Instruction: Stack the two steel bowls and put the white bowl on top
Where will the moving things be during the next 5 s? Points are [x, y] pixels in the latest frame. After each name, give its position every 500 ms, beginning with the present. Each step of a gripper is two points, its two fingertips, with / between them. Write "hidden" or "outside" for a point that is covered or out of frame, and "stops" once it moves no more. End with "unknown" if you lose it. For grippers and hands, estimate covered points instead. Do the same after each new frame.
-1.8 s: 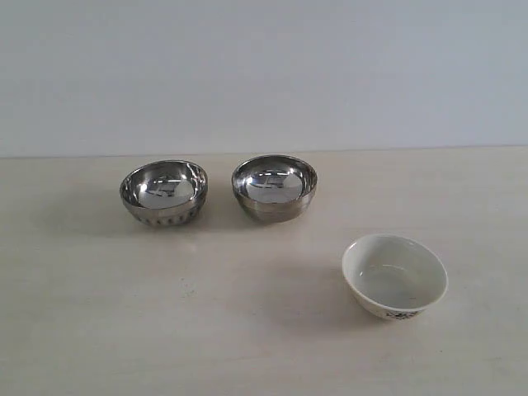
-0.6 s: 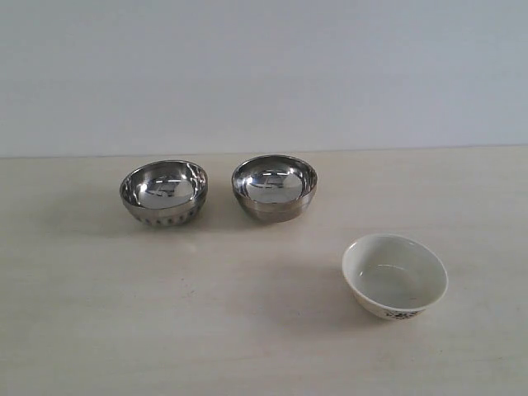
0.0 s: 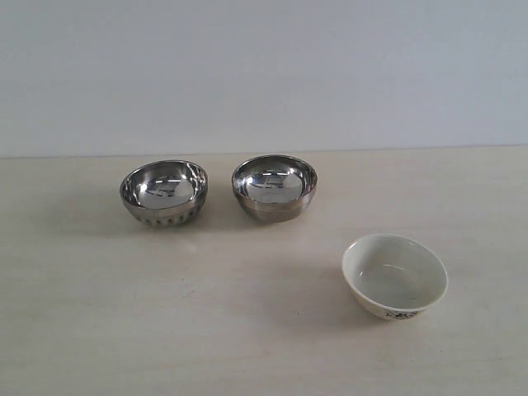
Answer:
smooth steel bowl: [274, 187] [274, 187] [274, 187] [274, 187] [274, 187] [274, 187] [274, 187] [283, 190] [294, 186] [296, 188] [274, 215]
robot's right gripper: outside outside outside [296, 115]/[303, 115] [257, 169]/[289, 152] [240, 200]/[267, 173] [242, 221]/[266, 193] [249, 227]/[264, 207] [259, 216]/[259, 216] [273, 202]/[273, 201] [233, 241]/[234, 240]

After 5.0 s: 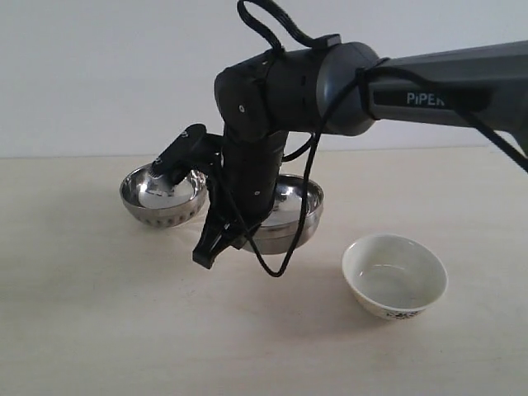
smooth steel bowl: [274, 215] [276, 267] [269, 277] [263, 286] [261, 290] stops
dimpled steel bowl: [164, 193] [164, 193] [164, 193] [164, 193] [164, 193] [164, 193] [164, 193] [164, 193] [160, 194] [158, 204] [139, 183]
robot's right gripper: [233, 241]/[234, 240] [235, 299]/[236, 298] [231, 323]/[232, 322] [217, 340]/[227, 326] [211, 342]/[237, 309] [197, 180]/[234, 170] [164, 166]/[198, 164] [179, 182]/[209, 182] [182, 193]/[204, 194] [201, 199]/[201, 199] [187, 164]/[187, 164]

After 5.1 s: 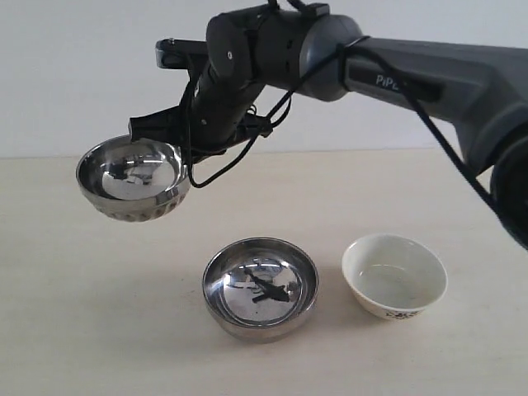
dimpled steel bowl: [134, 177] [169, 184] [220, 227] [232, 240] [244, 252] [252, 260] [262, 262] [262, 266] [262, 268] [263, 274] [269, 275]
robot's right gripper: [187, 158]/[187, 158] [225, 158]/[225, 158] [274, 197]/[274, 197] [301, 232]/[301, 232] [300, 237]/[301, 237] [300, 242]/[300, 242] [310, 241]/[311, 241] [311, 247]/[312, 247] [311, 247]/[312, 247] [292, 249]/[330, 246] [310, 246]/[333, 244]

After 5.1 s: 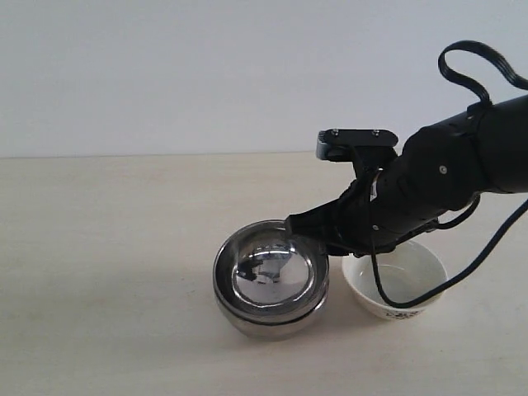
smooth steel bowl: [271, 287] [280, 283] [266, 293] stops
white ceramic bowl: [394, 276] [394, 276] [394, 276] [394, 276] [394, 276] [394, 276] [394, 276] [391, 264] [387, 236] [378, 172] [323, 181]
robot's right gripper: [318, 248]/[342, 247] [331, 250]/[331, 250] [318, 262]/[321, 262] [311, 248]/[349, 245] [392, 229]/[432, 232] [418, 252]/[459, 255] [412, 279]/[451, 281] [430, 279]/[431, 279] [438, 238]/[438, 238] [422, 169]/[422, 169] [367, 176]/[368, 176]

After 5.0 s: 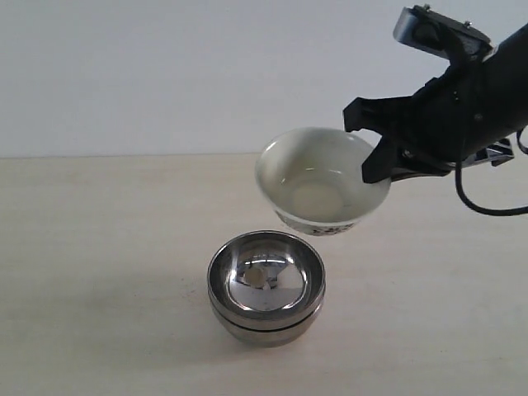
white ceramic bowl: [323, 181] [263, 212] [249, 252] [253, 261] [266, 259] [261, 260] [260, 276] [262, 278] stops
robot's right gripper: [367, 176]/[368, 176] [310, 201]/[310, 201] [289, 243]/[289, 243] [291, 249]/[291, 249] [306, 247]/[307, 247] [301, 249]/[302, 249] [293, 250]/[304, 250] [280, 237]/[320, 239] [370, 189]/[371, 189] [462, 202]/[462, 202] outside

